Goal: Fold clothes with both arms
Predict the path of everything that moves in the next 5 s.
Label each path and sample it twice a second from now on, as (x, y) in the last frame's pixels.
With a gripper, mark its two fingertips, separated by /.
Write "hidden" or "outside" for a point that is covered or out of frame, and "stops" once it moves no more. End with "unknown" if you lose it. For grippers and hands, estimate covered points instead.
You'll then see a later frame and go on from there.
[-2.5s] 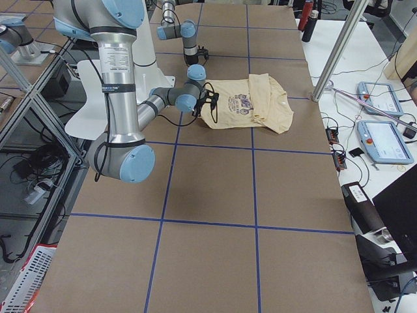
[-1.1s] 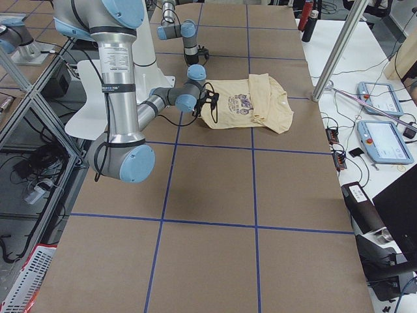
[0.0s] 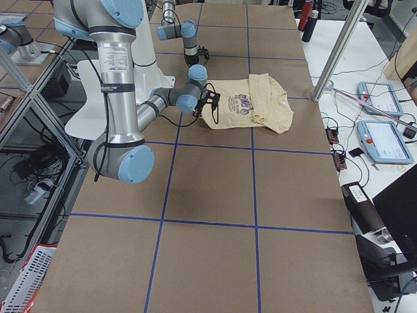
pale yellow printed shirt: (245, 103) (245, 103) (245, 103) (245, 103) (245, 103) (243, 102) (242, 101) (240, 101) (235, 100) (229, 99) (230, 99)
robot's left gripper: (195, 79)/(196, 83) (195, 80)/(196, 83) (195, 80)/(195, 83) (194, 80)/(195, 83) (194, 81)/(195, 83) (195, 82)/(195, 82) (196, 76)/(196, 76) (194, 67)/(194, 67) (188, 62)/(188, 62) (183, 62)/(183, 62) (194, 56)/(194, 56)
robot's right gripper: (200, 116)/(199, 116) (200, 115)/(200, 116) (200, 115)/(200, 116) (200, 116)/(200, 116) (200, 115)/(200, 116) (200, 115)/(200, 116) (200, 115)/(200, 115) (197, 115)/(197, 116) (180, 113)/(179, 114) (170, 107)/(170, 107) (190, 102)/(190, 103)

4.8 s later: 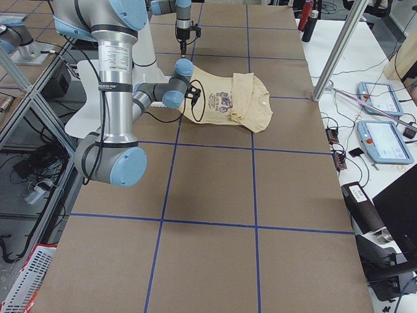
pale yellow printed shirt: (225, 98) (234, 100) (242, 102) (244, 102) (245, 102) stops
robot's left gripper: (185, 60)/(185, 60) (205, 54)/(205, 54) (226, 57)/(226, 57) (235, 55)/(235, 55) (242, 53)/(242, 53) (251, 63)/(251, 63) (255, 72)/(255, 73) (255, 78)/(255, 79) (258, 76)/(259, 76) (264, 71)/(264, 71) (265, 71)/(265, 71)
robot's right gripper: (178, 106)/(178, 106) (205, 100)/(205, 101) (232, 100)/(231, 101) (242, 103)/(242, 103) (249, 102)/(249, 102) (258, 109)/(258, 109) (260, 116)/(260, 116) (260, 115)/(259, 116) (264, 115)/(264, 116) (266, 115)/(266, 116) (267, 116)/(267, 117)

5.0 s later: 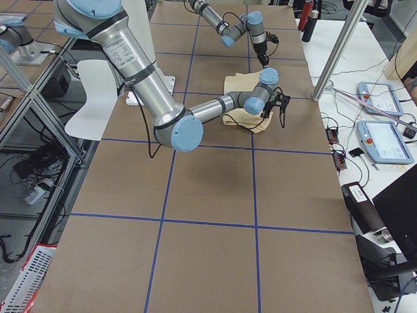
robot's left gripper: (265, 71)/(265, 71) (265, 72)/(265, 72) (265, 72)/(265, 72) (264, 68)/(268, 72) (263, 65)/(268, 69) (260, 60)/(264, 64) (257, 61)/(262, 65) stops
robot's right gripper: (267, 116)/(267, 117) (268, 116)/(267, 116) (266, 113)/(266, 114) (270, 109)/(266, 117) (269, 102)/(264, 116) (250, 104)/(245, 118) (236, 110)/(231, 123) (231, 113)/(226, 126) (230, 114)/(225, 126) (228, 118)/(227, 121) (226, 116)/(225, 116)

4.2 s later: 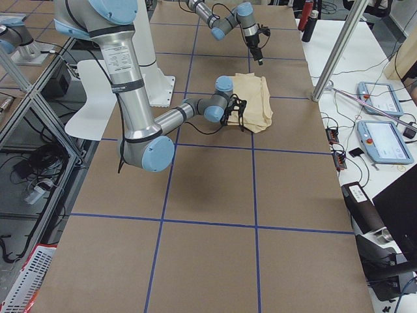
pale yellow printed shirt: (248, 102) (246, 101) (244, 100) (235, 98) (217, 96) (212, 95) (211, 94) stops
robot's left gripper: (256, 61)/(260, 65) (256, 61)/(260, 65) (256, 61)/(260, 65) (255, 61)/(260, 66) (255, 61)/(259, 66) (254, 60)/(259, 64) (254, 60)/(258, 64) (249, 60)/(253, 63) (236, 65)/(240, 68) (232, 69)/(235, 72) (232, 68)/(234, 72)
robot's right gripper: (229, 115)/(226, 124) (227, 119)/(227, 120) (223, 112)/(223, 112) (207, 100)/(207, 101) (187, 87)/(187, 87) (178, 79)/(178, 79) (183, 73)/(180, 80) (204, 70)/(198, 83) (229, 80)/(223, 94) (238, 85)/(231, 99) (239, 86)/(233, 100)

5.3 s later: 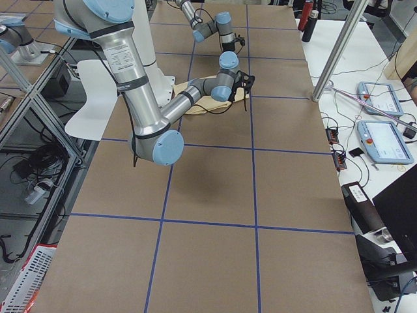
pale yellow printed shirt: (208, 94) (208, 94) (208, 94) (209, 94) (209, 94) (209, 94) (210, 94) (211, 93) (213, 93) (220, 92) (226, 92)
robot's left gripper: (231, 68)/(233, 72) (231, 68)/(233, 73) (231, 70)/(233, 74) (230, 72)/(232, 75) (230, 73)/(231, 76) (230, 73)/(231, 76) (230, 75)/(231, 76) (231, 75)/(231, 75) (239, 75)/(239, 75) (250, 75)/(251, 75) (257, 80)/(257, 80)

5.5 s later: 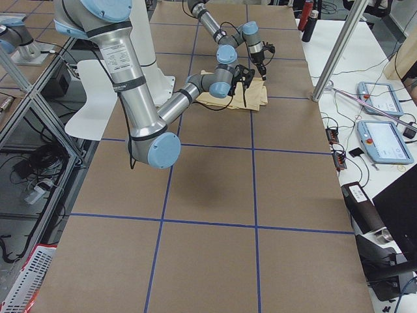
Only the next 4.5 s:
pale yellow printed shirt: (231, 91) (237, 90) (242, 88) stops
robot's left gripper: (263, 80)/(263, 81) (269, 80)/(269, 80) (275, 72)/(275, 72) (271, 63)/(275, 66) (265, 53)/(268, 57) (260, 49)/(262, 53) stops
robot's right gripper: (240, 79)/(234, 94) (240, 78)/(234, 93) (240, 79)/(233, 94) (239, 78)/(233, 93) (237, 84)/(233, 98) (235, 89)/(235, 101) (226, 90)/(228, 100) (221, 93)/(224, 102) (219, 92)/(222, 101) (217, 94)/(220, 103)

